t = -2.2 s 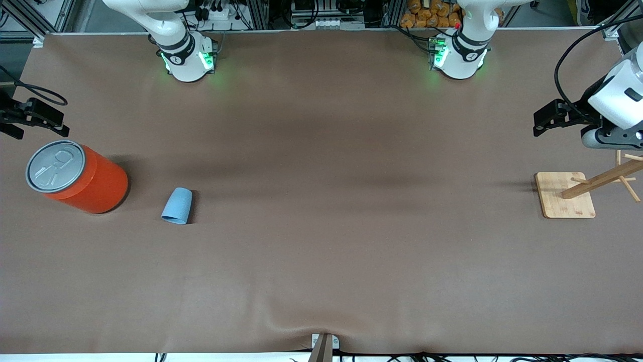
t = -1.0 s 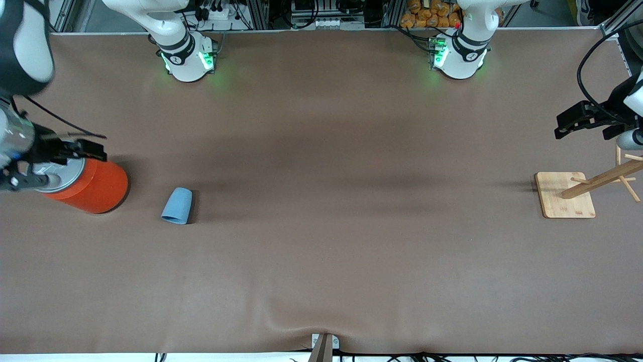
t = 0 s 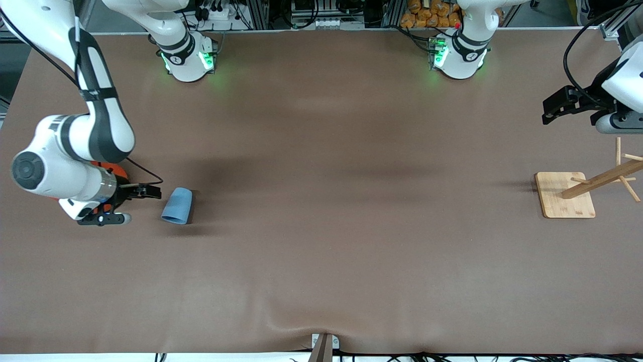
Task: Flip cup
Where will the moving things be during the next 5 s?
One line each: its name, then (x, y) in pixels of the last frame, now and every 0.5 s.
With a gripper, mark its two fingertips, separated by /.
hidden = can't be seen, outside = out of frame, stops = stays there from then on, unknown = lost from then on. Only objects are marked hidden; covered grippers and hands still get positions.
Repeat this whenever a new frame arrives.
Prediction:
light blue cup: (178, 206) (178, 206) (181, 208) (199, 208) (225, 205) (264, 197) (313, 182) (339, 172) (347, 160) (350, 155) (349, 155)
robot's left gripper: (545, 121)/(589, 121) (542, 114)/(587, 114) (541, 114)/(585, 114) (541, 114)/(585, 115) (549, 112)/(594, 112) (557, 115)/(602, 113) (557, 115)/(602, 114) (557, 115)/(602, 114) (555, 116)/(599, 115) (554, 116)/(598, 115) (549, 116)/(592, 116)
robot's right gripper: (130, 197)/(158, 196) (156, 199)/(180, 199) (167, 200)/(191, 202) (178, 202)/(197, 203) (202, 201)/(223, 197) (251, 199)/(271, 188) (296, 187)/(311, 171) (324, 180)/(329, 159) (344, 167)/(344, 148) stops

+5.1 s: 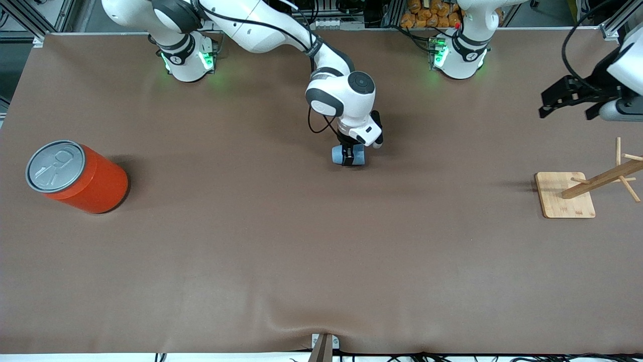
light blue cup: (349, 155) (348, 158) (348, 161) (348, 161) (348, 159) (348, 159) (348, 159) (348, 159) (348, 159) (351, 165) (371, 178)
robot's left gripper: (541, 115)/(584, 116) (479, 128)/(511, 134) (434, 144)/(462, 150) (415, 153)/(438, 157) (402, 160)/(420, 163) (389, 168)/(404, 169) (376, 164)/(388, 164) (366, 155)/(376, 155) (352, 154)/(360, 154) (348, 160)/(350, 161) (365, 177)/(365, 178)
robot's right gripper: (344, 165)/(342, 148) (343, 170)/(341, 149) (342, 156)/(341, 133) (308, 145)/(315, 117) (212, 183)/(236, 155) (99, 200)/(139, 177) (5, 175)/(50, 167) (55, 129)/(87, 141) (43, 143)/(78, 151) (12, 141)/(53, 150) (7, 135)/(49, 143)

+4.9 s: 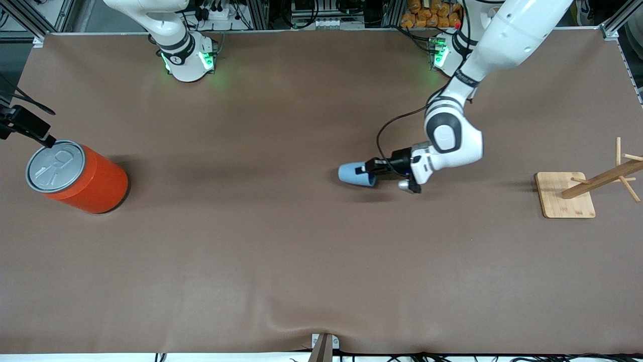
light blue cup: (357, 174) (410, 191) (469, 198) (481, 196) (480, 196) (474, 197) stops
robot's left gripper: (356, 172)/(357, 172) (404, 188)/(405, 188) (465, 194)/(467, 194) (471, 194)/(473, 195) (470, 193)/(472, 193) (463, 195)/(467, 196) (459, 190)/(483, 194) (491, 158)/(526, 165) (536, 130)/(579, 135) (558, 123)/(606, 126) (539, 123)/(585, 124)
robot's right gripper: (9, 136)/(51, 144) outside/(42, 139) (2, 129)/(43, 138) (10, 133)/(51, 141) (13, 135)/(54, 143) (13, 135)/(54, 143) (13, 135)/(54, 143) (14, 135)/(54, 143) (16, 132)/(57, 141) (21, 131)/(61, 139) (21, 130)/(61, 139)

